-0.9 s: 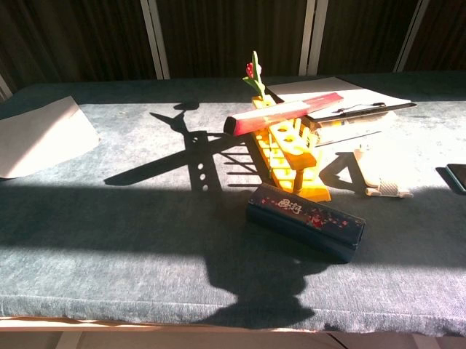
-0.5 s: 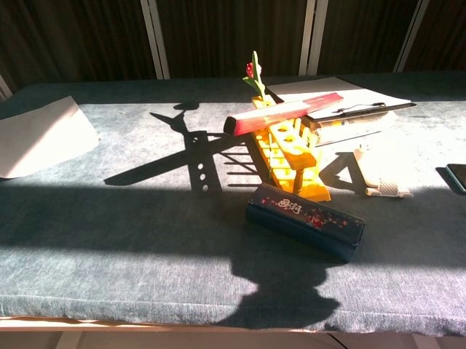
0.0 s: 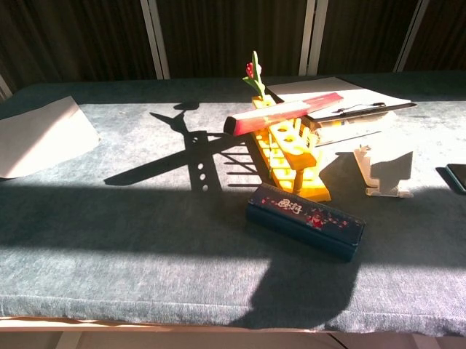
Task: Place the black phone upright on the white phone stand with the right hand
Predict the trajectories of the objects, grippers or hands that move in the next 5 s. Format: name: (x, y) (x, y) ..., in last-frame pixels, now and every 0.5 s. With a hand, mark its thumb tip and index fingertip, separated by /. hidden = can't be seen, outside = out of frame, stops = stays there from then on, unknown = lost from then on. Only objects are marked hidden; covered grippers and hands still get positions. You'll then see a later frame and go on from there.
black phone: (462, 178) (462, 178) (462, 178) (462, 178) (463, 178) (463, 176) (463, 168) (459, 134) (436, 81) (419, 87) (408, 113)
right robot hand: outside outside outside outside outside outside outside (465, 109)/(455, 87) (458, 74)/(426, 42) (445, 83)/(397, 54) (434, 111)/(382, 82)

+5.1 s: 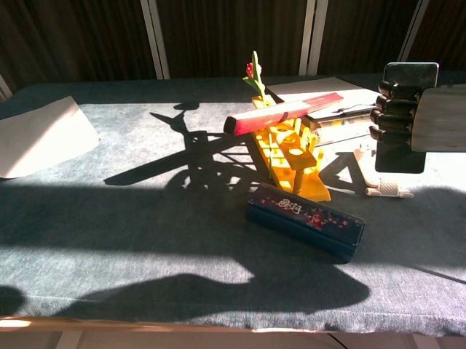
black phone: (406, 118) (412, 117) (401, 131) (402, 137) (398, 143) stops
right robot hand: (432, 116)/(380, 87) (438, 119)/(379, 90) (427, 136)/(370, 106) (427, 142)/(370, 109) (423, 149)/(366, 116) (424, 151)/(366, 117) (427, 152)/(362, 116) (429, 157)/(356, 117) (430, 161)/(353, 117) (427, 169)/(354, 113) (422, 192)/(369, 94)

